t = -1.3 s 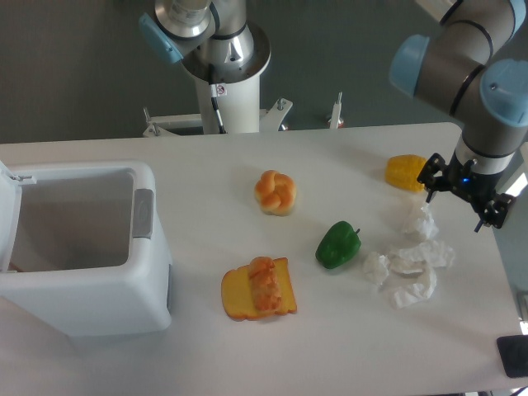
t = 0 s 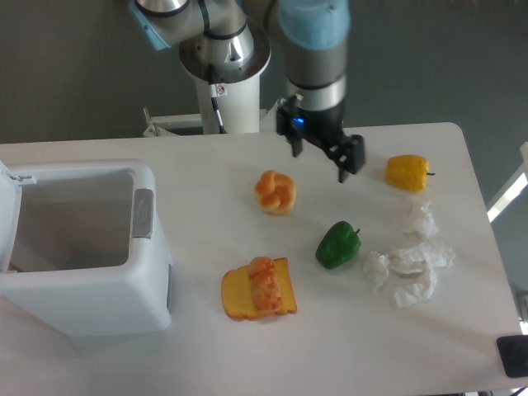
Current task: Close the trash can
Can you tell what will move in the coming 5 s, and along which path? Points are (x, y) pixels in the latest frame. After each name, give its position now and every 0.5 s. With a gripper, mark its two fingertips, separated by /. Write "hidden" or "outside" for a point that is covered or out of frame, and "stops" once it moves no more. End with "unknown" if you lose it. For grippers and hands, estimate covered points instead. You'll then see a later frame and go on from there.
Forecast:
white trash can lid: (5, 206) (5, 206) (5, 206) (5, 206) (5, 206) (5, 206) (6, 203) (7, 193) (21, 195) (52, 213) (60, 218)
gripper: (344, 178)/(302, 154) (252, 136)/(211, 114) (173, 124)/(132, 102) (86, 103)/(38, 80) outside outside outside (45, 148)/outside (102, 173)/(28, 173) (158, 195)/(92, 200) (171, 204)/(108, 211)

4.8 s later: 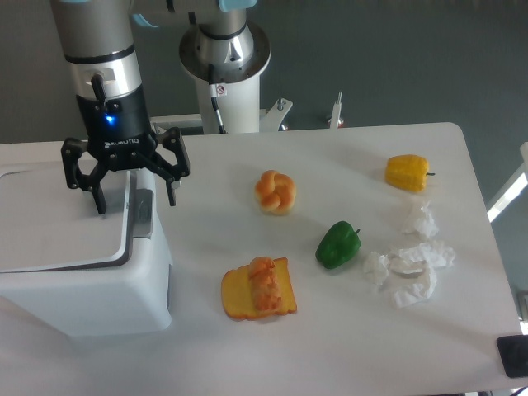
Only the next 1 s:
gripper: (171, 203)/(107, 210) (176, 205)/(113, 213) (179, 208)/(117, 215)

